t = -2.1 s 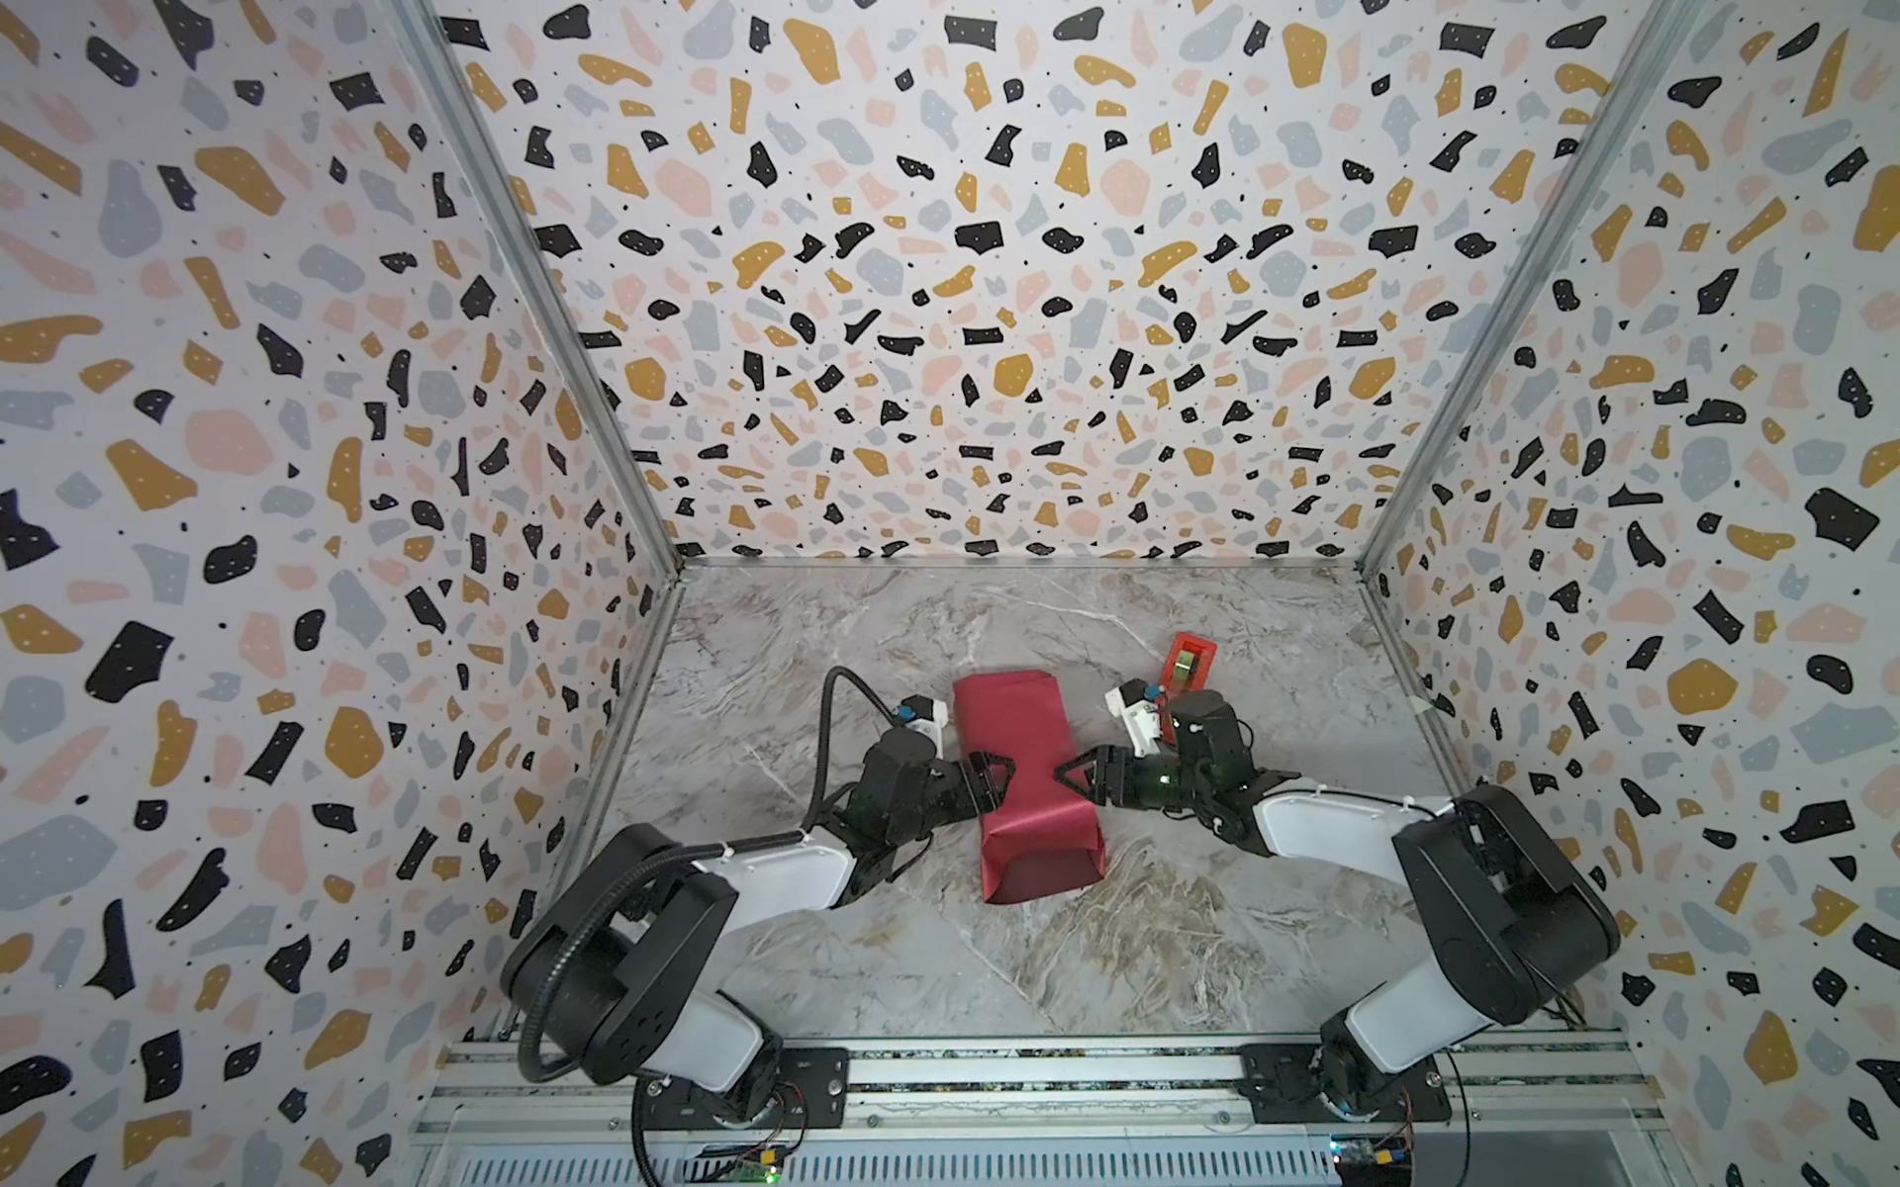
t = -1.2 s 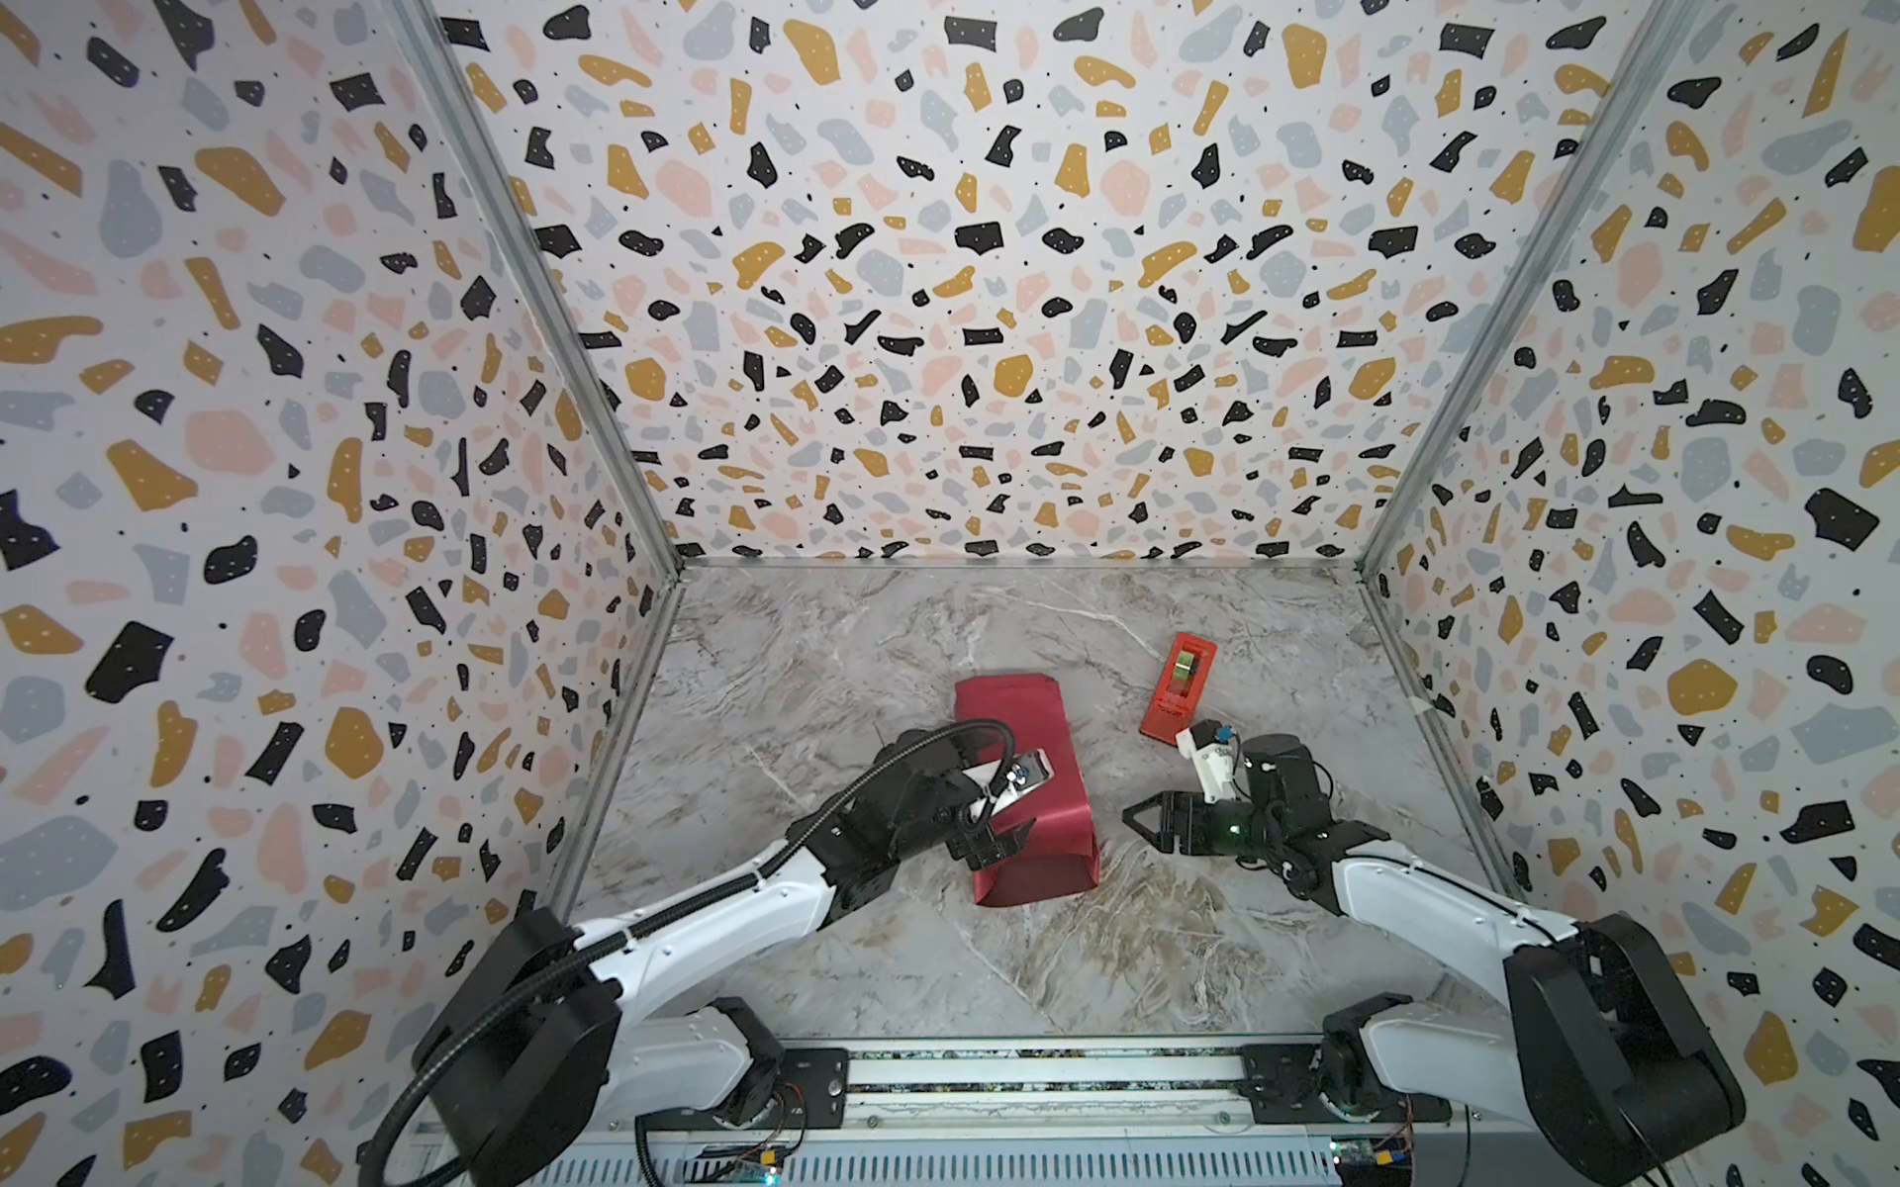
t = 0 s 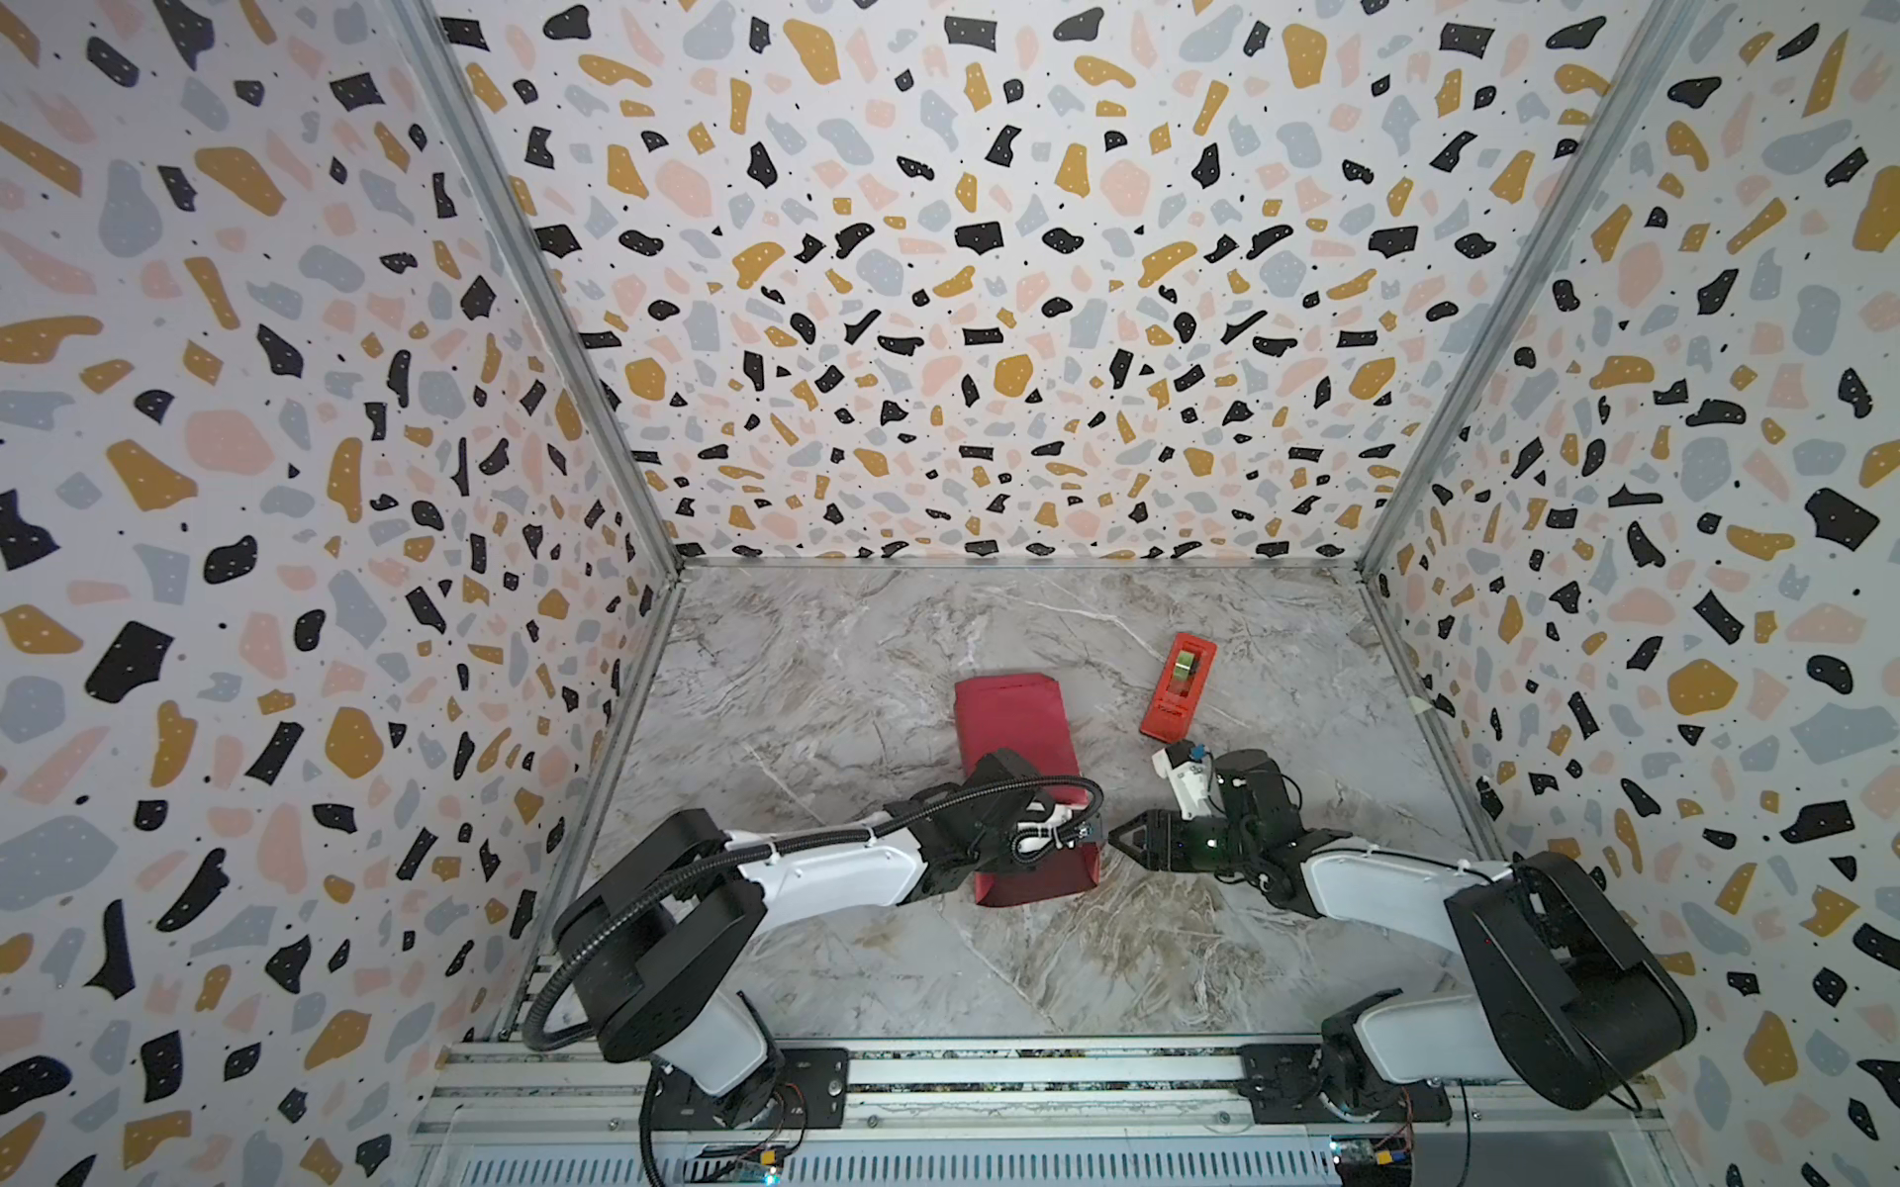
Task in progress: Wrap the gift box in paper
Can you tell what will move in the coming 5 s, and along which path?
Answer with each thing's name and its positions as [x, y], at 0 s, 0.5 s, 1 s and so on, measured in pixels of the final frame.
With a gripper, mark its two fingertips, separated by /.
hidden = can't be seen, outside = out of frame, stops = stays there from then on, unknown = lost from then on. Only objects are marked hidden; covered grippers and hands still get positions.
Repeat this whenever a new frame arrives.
right gripper: [1107, 834]/[1116, 849] [1100, 834]/[1109, 849] [1087, 837]/[1096, 852] [1080, 837]/[1089, 852] [1075, 837]/[1084, 852] [1073, 837]/[1081, 852] [1069, 837]/[1078, 852] stops

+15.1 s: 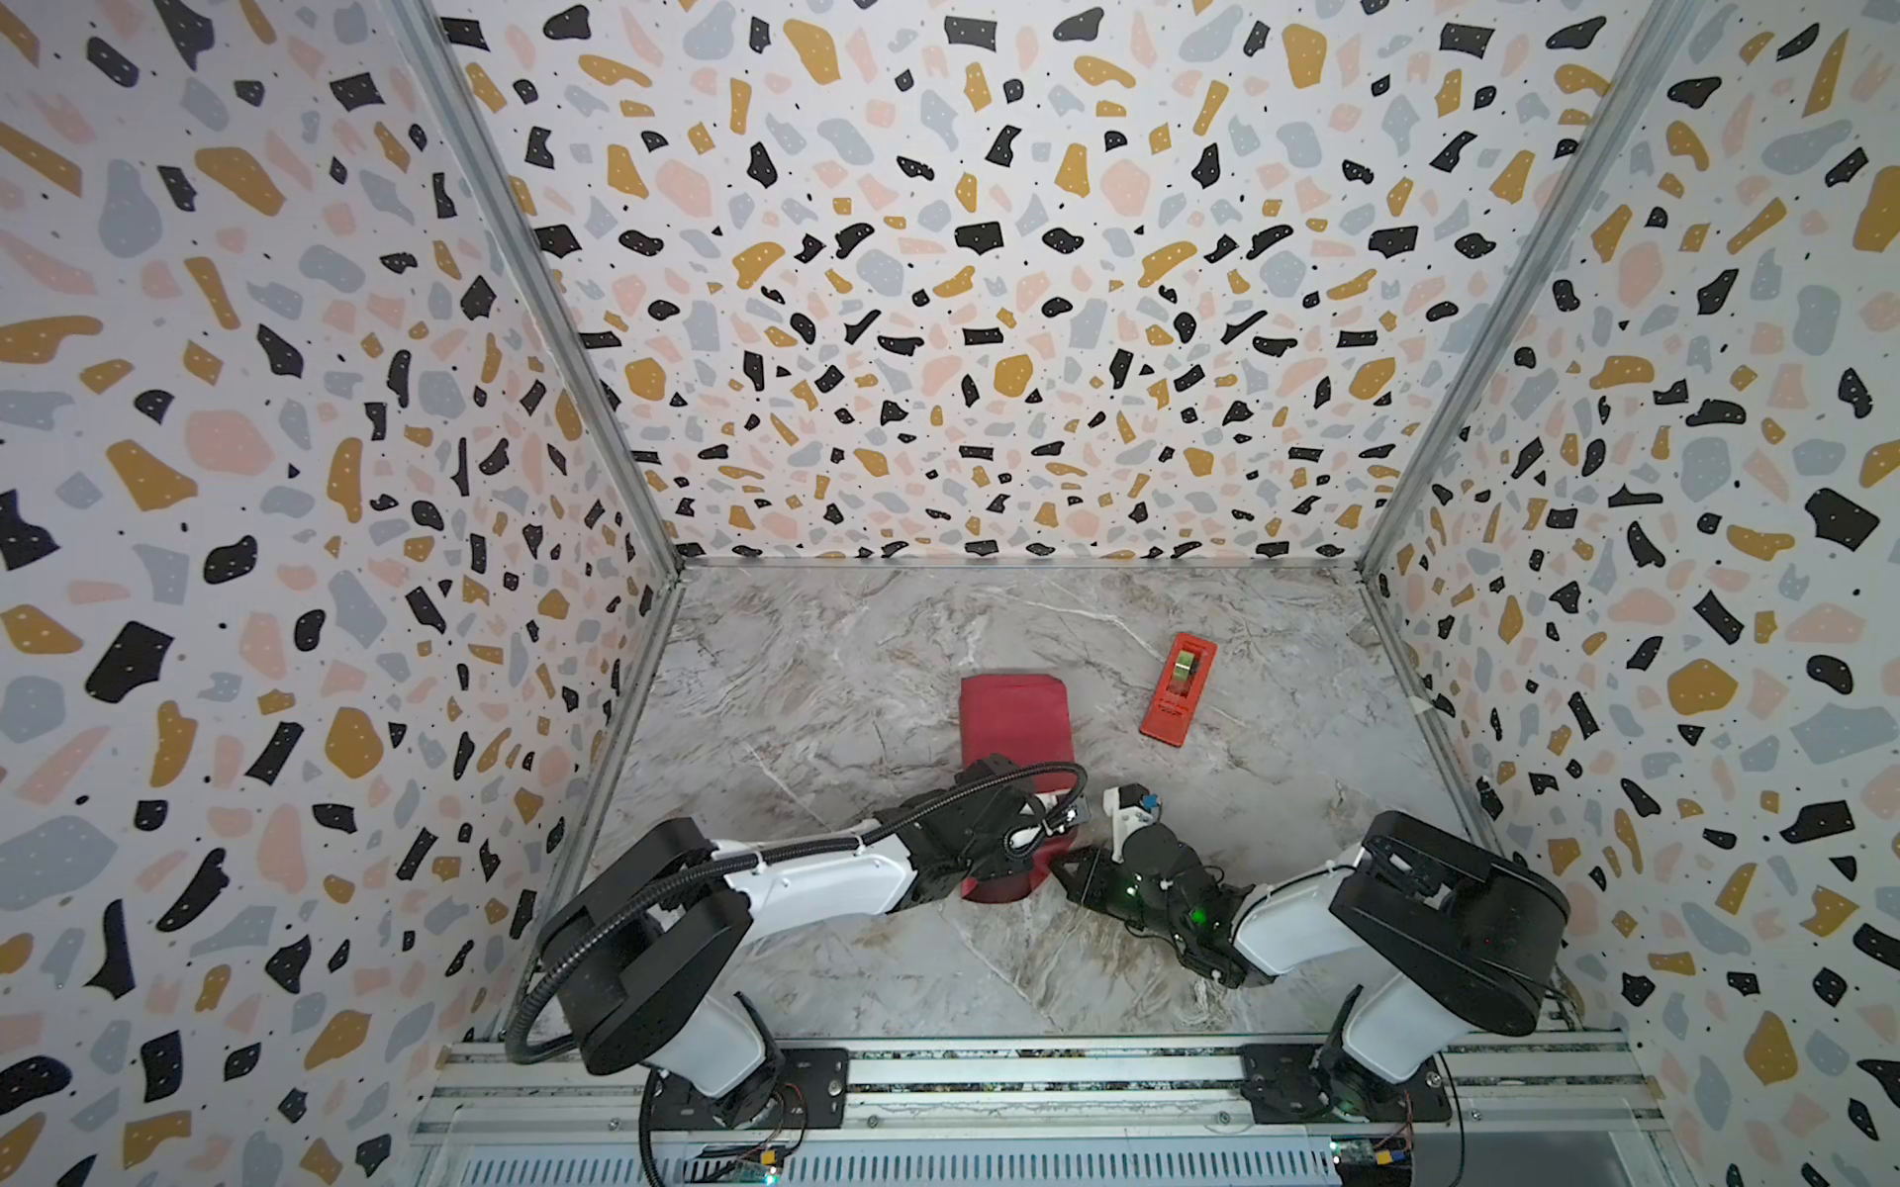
left gripper: [1051, 834]/[1030, 861] [1051, 834]/[1030, 861] [1051, 834]/[1030, 861] [1051, 834]/[1030, 861] [1051, 834]/[1030, 861] [1051, 834]/[1030, 861] [1051, 834]/[1030, 861] [1051, 834]/[1030, 861] [1015, 777]/[998, 820] [989, 745]/[977, 792] [975, 774]/[968, 812]
right gripper: [1048, 861]/[1054, 875] [1051, 867]/[1057, 881] [1043, 872]/[1050, 888] [1035, 878]/[1043, 895] [1030, 881]/[1039, 899] [1042, 861]/[1048, 875] [1042, 872]/[1048, 887] [1036, 890]/[1045, 908] [1070, 820]/[1084, 845] [1081, 765]/[1095, 791] [1059, 763]/[1074, 790]

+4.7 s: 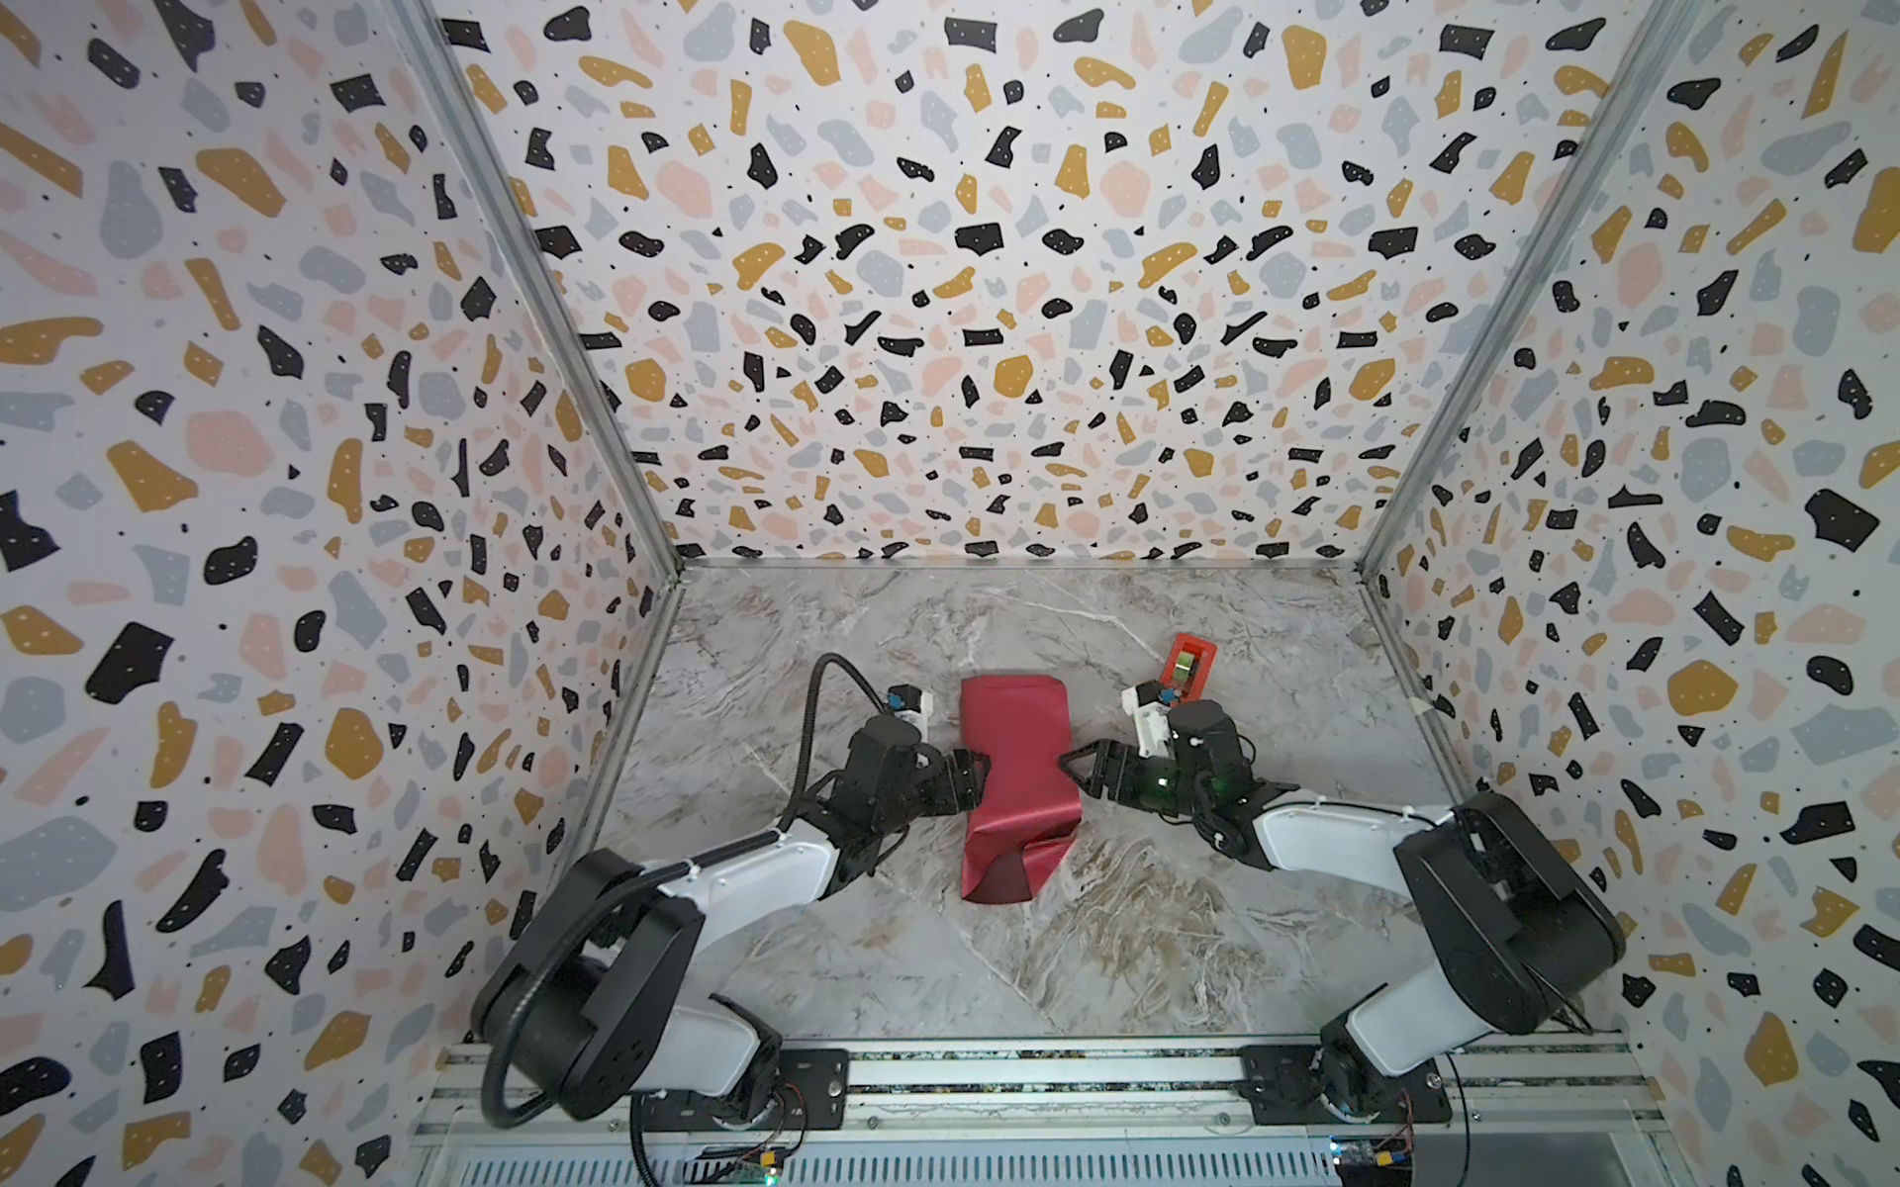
left gripper: [989, 760]/[983, 795] [966, 783]/[957, 823] [944, 807]/[932, 852] [961, 871]/[943, 918] [976, 877]/[960, 923] [991, 878]/[976, 922] [1001, 878]/[989, 917] [1009, 875]/[997, 914] [1017, 869]/[1007, 911] stops
right gripper: [1060, 760]/[1069, 780] [1058, 766]/[1078, 797] [1057, 772]/[1087, 813] [1032, 802]/[1067, 835] stops

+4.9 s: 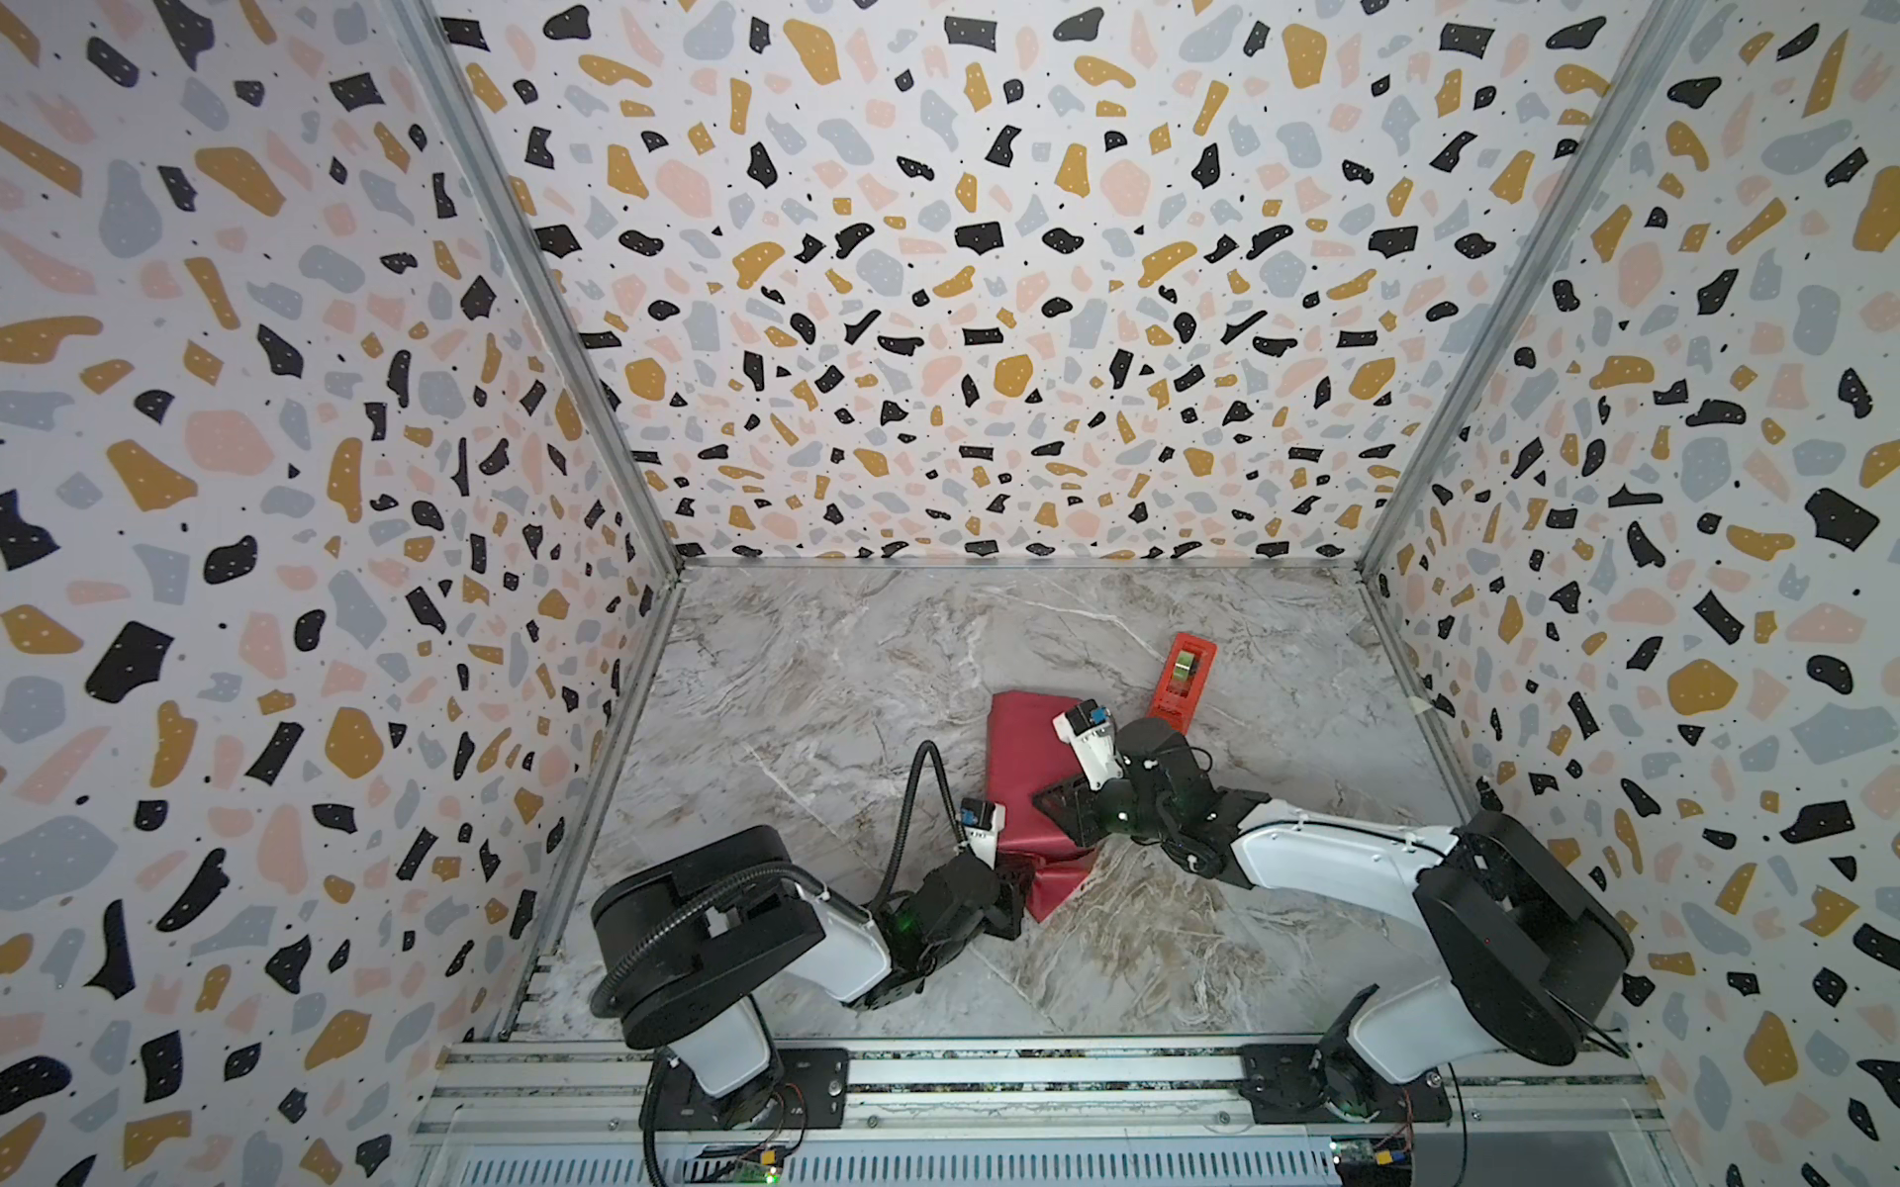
left gripper: [1030, 869]/[1021, 914] [1024, 875]/[1013, 919] [1010, 877]/[1004, 923] [1020, 870]/[1013, 919] [1023, 872]/[1015, 922] [1034, 872]/[1025, 920] [1023, 872]/[1017, 923] [1021, 883]/[1018, 931] [1025, 897]/[1022, 945] [1036, 908]/[1031, 959] [1042, 914]/[1036, 964]

